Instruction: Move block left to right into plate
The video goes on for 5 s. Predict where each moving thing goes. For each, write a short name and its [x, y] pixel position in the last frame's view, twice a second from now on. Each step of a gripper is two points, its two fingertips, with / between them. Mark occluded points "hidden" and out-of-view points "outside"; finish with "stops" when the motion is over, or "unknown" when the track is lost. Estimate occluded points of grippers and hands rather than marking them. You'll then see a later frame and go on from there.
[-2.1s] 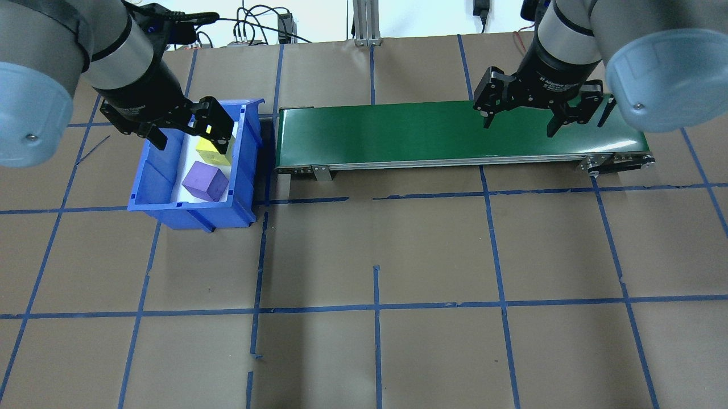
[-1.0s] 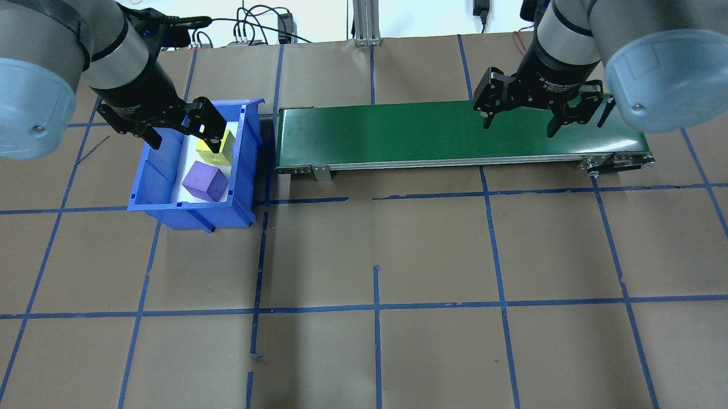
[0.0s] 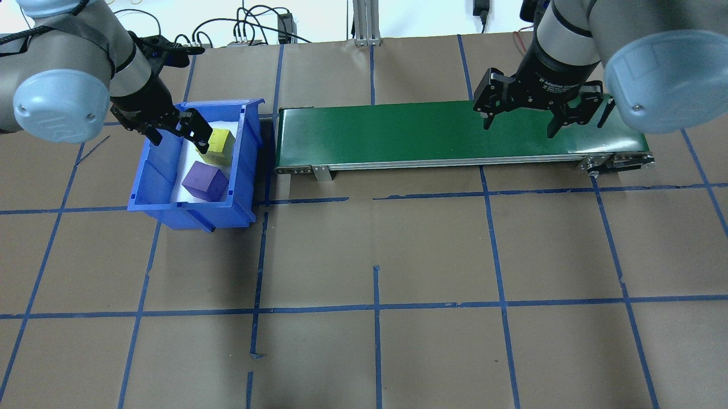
purple cube: [205, 182] [205, 182] [205, 182] [205, 182] [204, 182] [195, 160] [184, 121] [215, 99] [277, 105] [299, 117] [314, 123]
robot's left gripper: [160, 142]/[204, 150] [171, 160]/[210, 171] [172, 168]/[209, 181] [178, 175]/[214, 188] [194, 180]/[206, 185] [190, 166]/[200, 170] [170, 115]/[184, 119] [206, 95]/[221, 98] [274, 105]/[288, 106] [274, 117]/[316, 116] [271, 113]/[314, 111]

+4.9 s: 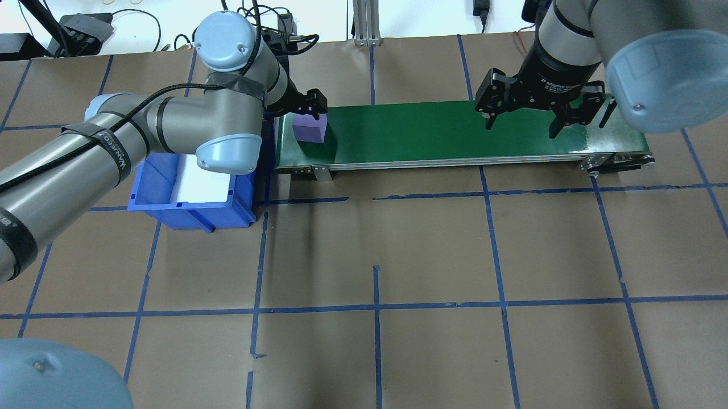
purple cube: [309, 124] [324, 122] [338, 121] [352, 120] [367, 120] [383, 119] [397, 119] [412, 118] [427, 117] [441, 117] [455, 116]
robot's left gripper: [275, 118]/[316, 115] [241, 99]/[287, 104] [177, 107]/[223, 117] [176, 125]/[215, 140] [187, 134]/[220, 152] [187, 134]/[218, 153] [191, 135]/[221, 154] [200, 142]/[218, 154] [200, 144]/[212, 152] [191, 127]/[205, 135] [180, 112]/[215, 132]
robot's right gripper: [489, 125]/[548, 133] [491, 125]/[550, 133] [492, 125]/[551, 134] [496, 132]/[555, 139] [506, 144]/[566, 151] [514, 144]/[573, 152] [519, 118]/[568, 129] [555, 109]/[598, 117] [573, 104]/[608, 115] [567, 99]/[594, 115] [567, 101]/[593, 116]

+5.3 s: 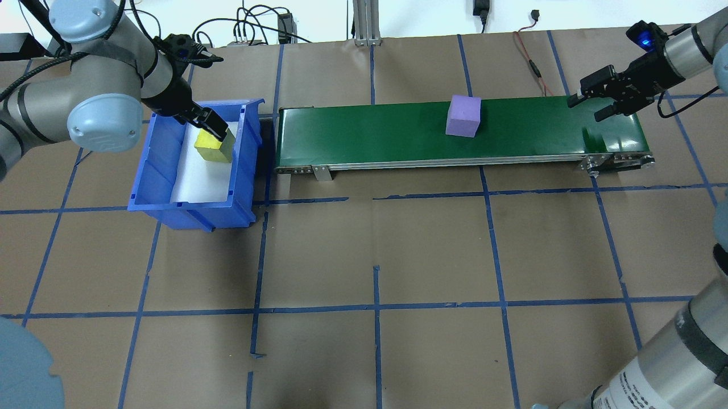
purple cube: [463, 116] [478, 115] [493, 115] [508, 114] [522, 113] [536, 112] [550, 112] [556, 112] [569, 115] [610, 111] [681, 129]
yellow cube: [214, 143] [214, 143] [214, 143] [214, 143] [214, 143] [214, 143] [209, 117] [240, 78] [291, 97] [319, 126] [335, 137]
robot's left gripper: [186, 121]/[221, 137] [190, 126]/[225, 139] [190, 129]/[224, 142] [187, 135]/[221, 146] [194, 142]/[223, 150] [206, 147]/[218, 150] [198, 124]/[211, 128] [218, 81]/[234, 84] [281, 102]/[301, 106] [291, 125]/[329, 131] [280, 120]/[319, 127]
robot's right gripper: [569, 104]/[595, 118] [570, 106]/[596, 121] [563, 108]/[588, 123] [557, 106]/[582, 122] [544, 105]/[571, 122] [539, 101]/[566, 118] [536, 97]/[564, 114] [537, 103]/[562, 116] [548, 118]/[564, 126] [587, 111]/[609, 117] [678, 128]/[703, 131]

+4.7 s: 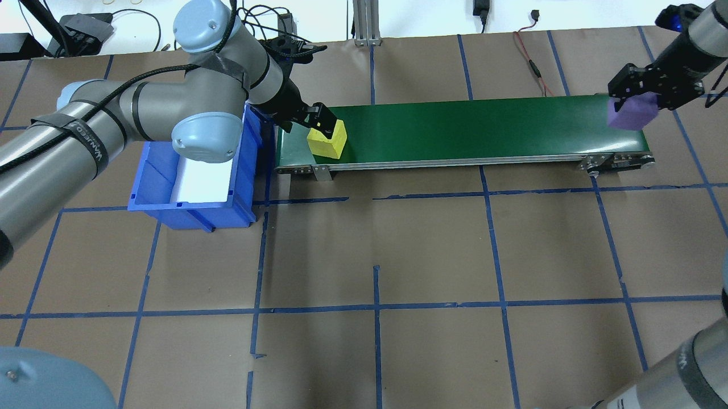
purple cube: [632, 108] [717, 145] hidden hidden hidden hidden hidden hidden hidden hidden hidden
yellow cube: [326, 137] [342, 136] [356, 135] [370, 134] [385, 134] [401, 133] [416, 133] [431, 132] [446, 131] [462, 131] [477, 130]
robot's left gripper: [291, 128]/[329, 134] [264, 114]/[305, 122] [170, 140]/[222, 142] [141, 169]/[198, 168] [140, 170]/[197, 169] [138, 172]/[196, 171] [139, 172]/[197, 171] stops
robot's right gripper: [614, 112]/[638, 117] [725, 149]/outside outside outside outside outside outside [638, 113]/[678, 123] [570, 100]/[606, 110] [560, 114]/[594, 123] [559, 118]/[594, 128]

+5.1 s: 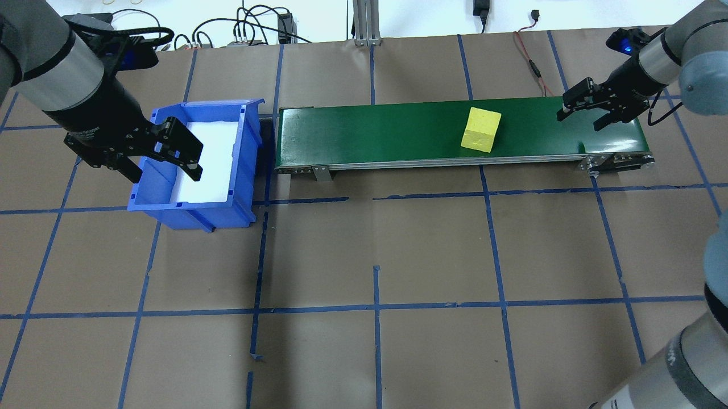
yellow cube: [481, 130] [498, 128] [514, 128] [528, 127] [544, 127] [559, 126] [573, 126] [583, 126] [590, 128] [633, 122] [726, 162]
robot's left gripper: [140, 178]/[197, 176] [141, 177]/[197, 176] [141, 177]/[198, 176] [142, 177]/[199, 176] [142, 178]/[199, 176] [143, 178]/[199, 176] [143, 178]/[199, 176] [142, 178]/[199, 176] [145, 179]/[201, 177] [151, 179]/[209, 175] [176, 165]/[235, 162]
robot's right gripper: [559, 118]/[594, 128] [560, 116]/[596, 128] [561, 114]/[597, 127] [561, 115]/[596, 128] [560, 115]/[596, 127] [560, 114]/[596, 127] [559, 113]/[595, 126] [560, 117]/[592, 129] [573, 134]/[591, 140] [612, 126]/[635, 130] outside

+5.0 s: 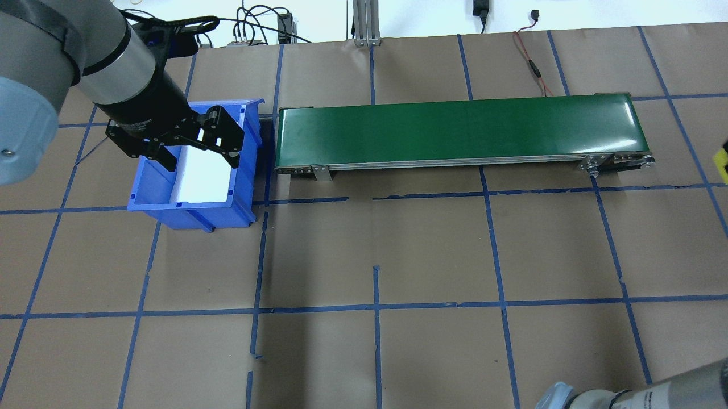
robot's left gripper: [176, 165]/[235, 162] [169, 146]/[229, 145] [157, 146]/[219, 147] [152, 147]/[214, 147] [148, 146]/[210, 145] [151, 146]/[212, 144] [157, 148]/[217, 146] stops
robot's right gripper: outside outside outside outside outside outside outside outside [614, 139]/[693, 147] [523, 129]/[598, 136] [499, 99]/[566, 105]

